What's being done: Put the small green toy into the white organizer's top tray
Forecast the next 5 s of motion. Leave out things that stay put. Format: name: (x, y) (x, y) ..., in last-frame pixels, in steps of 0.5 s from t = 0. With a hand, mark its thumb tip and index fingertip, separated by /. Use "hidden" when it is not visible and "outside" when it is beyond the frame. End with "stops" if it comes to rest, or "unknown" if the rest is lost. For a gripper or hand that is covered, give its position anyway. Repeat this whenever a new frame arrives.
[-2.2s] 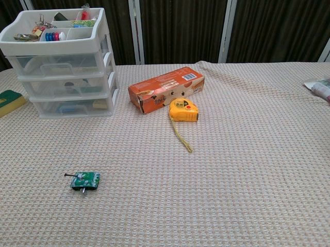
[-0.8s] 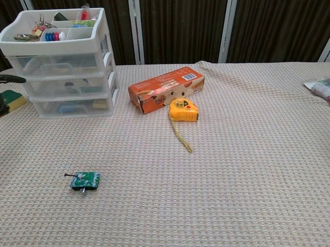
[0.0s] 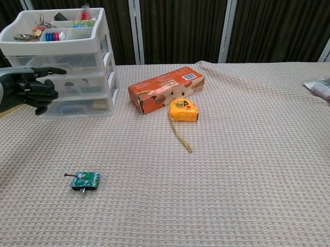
clear plastic drawer: (60, 64) (61, 64) (60, 67) (57, 71) (56, 73) (56, 73) (54, 76) (53, 78) stops
left robot hand: (48, 81)/(67, 72) (55, 78)/(74, 74) (53, 80)/(76, 78) (37, 86)/(67, 86) (13, 70)/(48, 64) (0, 65)/(30, 55) (1, 73)/(24, 83) (1, 72)/(23, 77) (0, 70)/(24, 59) (0, 69)/(43, 47) (15, 162)/(58, 117)

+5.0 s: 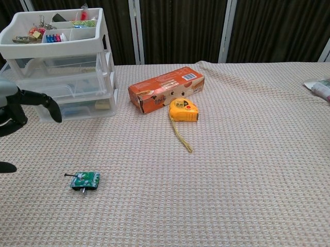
small green toy tank: (85, 181) (85, 181) (85, 181) (87, 181) (92, 166) (81, 90) (55, 55) (49, 64) (49, 80) stops
left robot hand: (16, 169)/(59, 122) (43, 191)/(71, 157) (64, 197)/(83, 169) (79, 192)/(93, 171) (87, 175)/(98, 157) (78, 99)/(87, 80) (52, 64)/(59, 46) (43, 60)/(57, 42) (40, 59)/(61, 42) (8, 59)/(31, 50) (13, 95)/(30, 85)

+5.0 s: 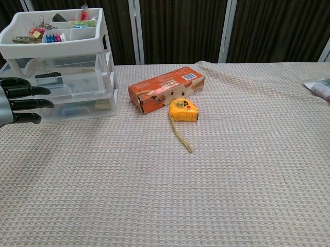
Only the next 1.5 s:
small green toy tank: (49, 80) (52, 72) (56, 62) (57, 64)
clear plastic drawer: (52, 79) (55, 72) (59, 64) (59, 65)
left robot hand: (13, 95)/(30, 85) (18, 85)/(35, 70) (8, 77)/(23, 62) (0, 72)/(18, 60)

